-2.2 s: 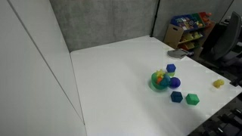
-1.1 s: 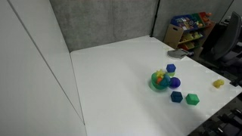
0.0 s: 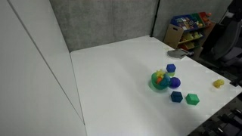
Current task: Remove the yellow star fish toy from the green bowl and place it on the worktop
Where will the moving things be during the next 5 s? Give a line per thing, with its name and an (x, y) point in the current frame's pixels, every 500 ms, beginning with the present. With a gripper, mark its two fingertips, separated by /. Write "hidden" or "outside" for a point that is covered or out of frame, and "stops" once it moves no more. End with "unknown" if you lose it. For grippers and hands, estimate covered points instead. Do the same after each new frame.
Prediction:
gripper: (236, 22)/(225, 26) (216, 32)/(205, 35) (204, 39)/(193, 43) (204, 40)/(192, 43) (192, 46)/(182, 50) (183, 51)/(174, 55) (175, 55)/(166, 59) (170, 62)/(162, 66) (169, 65)/(162, 69) (169, 66)/(162, 71) (168, 69)/(161, 73)

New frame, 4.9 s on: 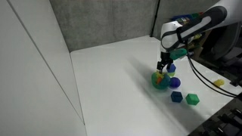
yellow starfish toy: (160, 74) (160, 74) (160, 74) (161, 75) (161, 76) (164, 71) (172, 71) (181, 71) (186, 71) stops
gripper: (169, 69)/(161, 73) (166, 69)/(159, 74) (164, 72)/(160, 75) (163, 73)/(161, 75) (164, 75)/(161, 77) (167, 69)/(164, 71) (174, 63)/(171, 64) (184, 68)/(181, 69) (193, 72)/(189, 72) (196, 72)/(188, 72) (193, 71)/(184, 73)

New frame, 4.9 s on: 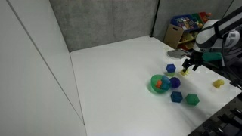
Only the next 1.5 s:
gripper: (194, 71)/(184, 72) (193, 74)/(184, 78) (201, 70)/(191, 74) (212, 55)/(202, 58)

